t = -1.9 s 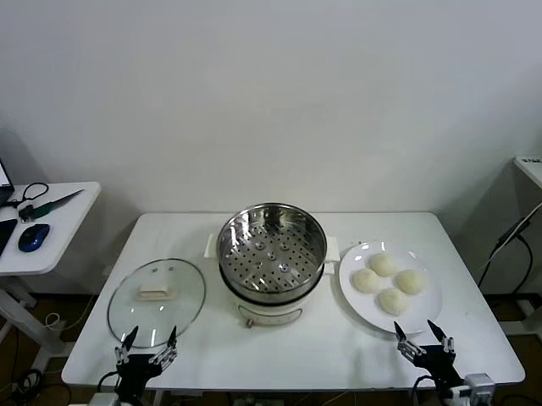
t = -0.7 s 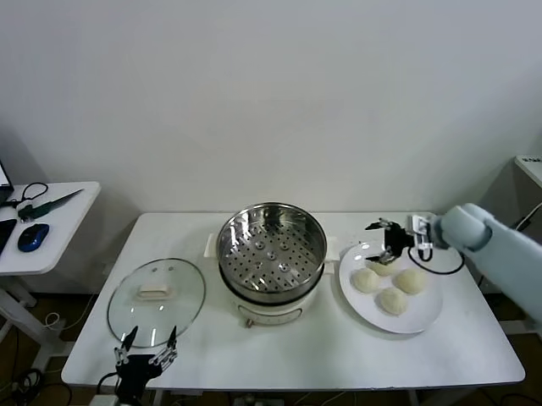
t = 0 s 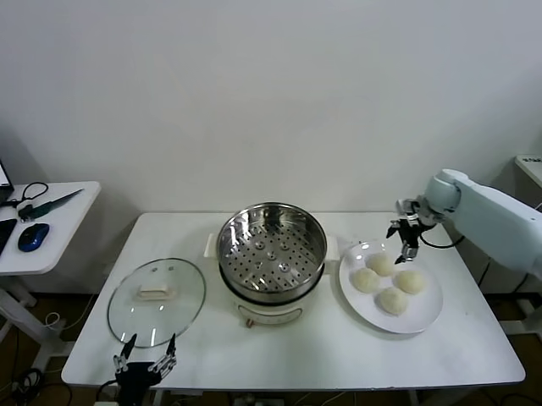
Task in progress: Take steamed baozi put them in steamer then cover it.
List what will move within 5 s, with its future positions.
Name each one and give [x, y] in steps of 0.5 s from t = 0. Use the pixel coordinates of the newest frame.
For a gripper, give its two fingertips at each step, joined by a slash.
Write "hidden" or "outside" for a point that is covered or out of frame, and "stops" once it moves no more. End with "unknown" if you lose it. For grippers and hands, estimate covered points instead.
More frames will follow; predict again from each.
white baozi: [383, 264] [383, 264] [382, 263] [358, 240] [333, 218] [299, 214] [284, 226] [272, 233] stops
robot's right gripper: [390, 246]/[396, 272] [386, 252]/[391, 277] [384, 253]/[388, 275] [376, 228]/[384, 250] [326, 191]/[346, 212] [278, 216]/[303, 228] [269, 228]/[292, 236] [262, 226]/[289, 236] [285, 200]/[312, 217] [373, 221]/[387, 250] [380, 258]/[387, 287]

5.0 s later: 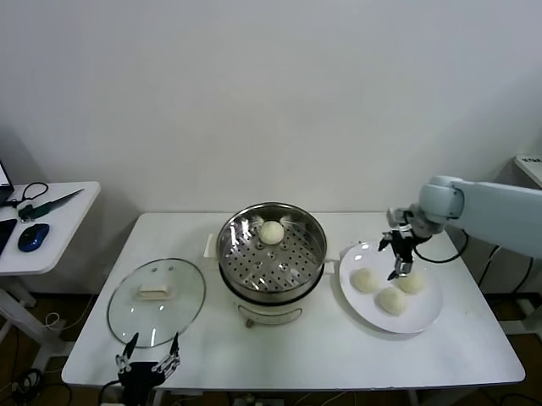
white baozi: [366, 280] [366, 280] [365, 279] [367, 256] [326, 212] [270, 225] [248, 247] [245, 252] stops
robot's right gripper: [380, 258]/[387, 287] [370, 265]/[374, 293] [366, 270]/[369, 291] [369, 238]/[372, 258] [311, 194]/[315, 217] [258, 222]/[262, 245] [247, 239]/[250, 261] [248, 229]/[253, 259] [340, 223]/[351, 254] [395, 267]/[406, 297] [394, 283]/[401, 313]

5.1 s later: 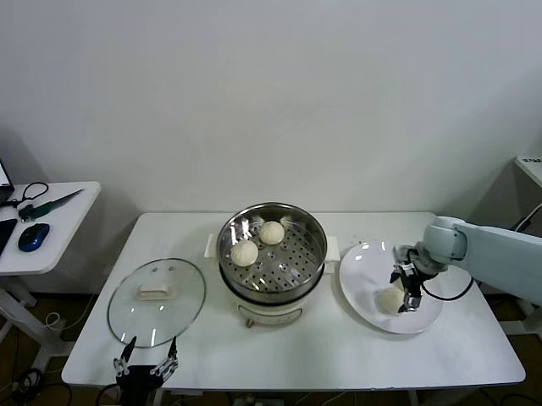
white baozi: [393, 300] [392, 299] [386, 263] [328, 219] [285, 250] [278, 263] [270, 276] stops
robot's right gripper: [394, 285]/[400, 315] [393, 288]/[398, 313] [376, 237]/[388, 261] [300, 212]/[328, 226] [269, 256]/[299, 261] [259, 276]/[288, 279] [260, 267]/[294, 273] [347, 213]/[374, 235] [407, 241]/[422, 270] [415, 260]/[424, 288] [410, 267]/[417, 293]

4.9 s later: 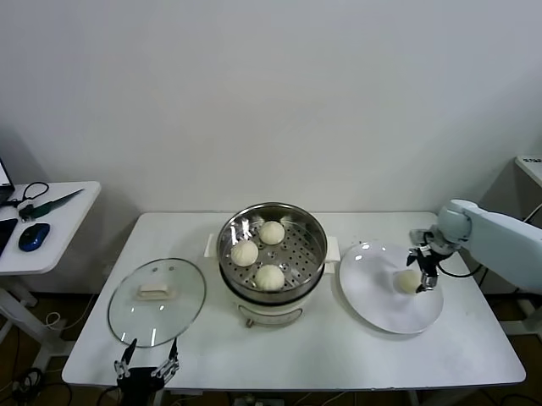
white baozi: [411, 281] [401, 262] [391, 244] [325, 221] [301, 239] [297, 252] stops
robot's left gripper: [137, 338]/[175, 336] [137, 338]/[175, 336] [140, 335]/[179, 335] [142, 331]/[180, 331] [139, 332]/[178, 332] [139, 333]/[178, 332] [136, 330]/[175, 329] [131, 313]/[171, 312] [131, 294]/[171, 298] [110, 289]/[149, 297] [132, 288]/[149, 304]
robot's right gripper: [410, 266]/[418, 293] [409, 271]/[415, 292] [385, 228]/[392, 249] [317, 204]/[325, 228] [298, 231]/[305, 254] [299, 242]/[305, 265] [303, 227]/[311, 257] [344, 172]/[335, 202] [362, 179]/[340, 202] [412, 243]/[383, 252] [431, 307]/[399, 311]

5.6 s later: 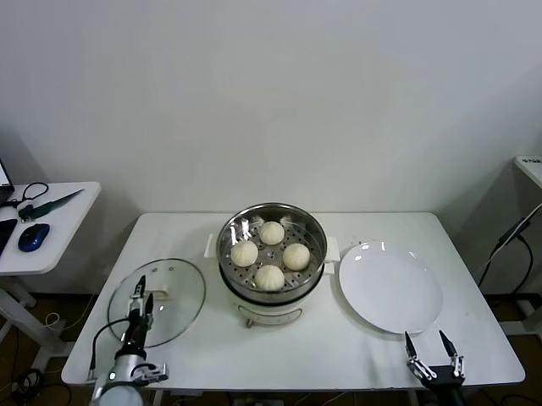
glass lid with white handle: [157, 302] [157, 302] [156, 302] [153, 301] [140, 269] [171, 238] [233, 238] [268, 242] [273, 246] stops
robot's left gripper: [144, 276]/[152, 293] [147, 270]/[153, 286] [150, 277]/[152, 283] [148, 276]/[149, 278] [126, 244]/[128, 246] [153, 207]/[155, 210] [219, 205]/[220, 208] [261, 208]/[262, 211] [265, 216]/[266, 218] [263, 217]/[263, 219] [262, 219]/[263, 226]
robot's right gripper: [439, 336]/[405, 337] [437, 342]/[402, 342] [434, 343]/[399, 344] [432, 344]/[397, 345] [433, 340]/[398, 342] [432, 336]/[397, 337] [435, 335]/[400, 337] stops

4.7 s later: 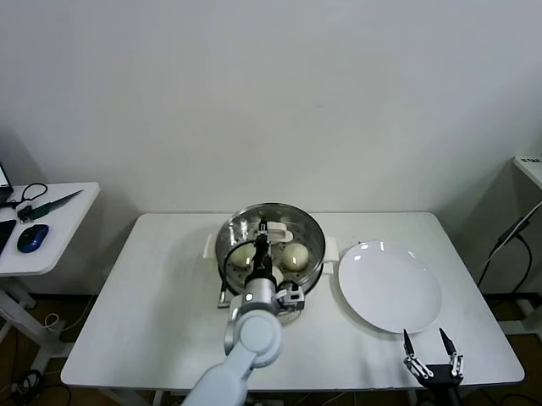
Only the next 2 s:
robot's left gripper: [262, 218]/[262, 220] [262, 217]/[265, 230] [234, 217]/[254, 242] [150, 248]/[189, 258] [141, 288]/[178, 291]

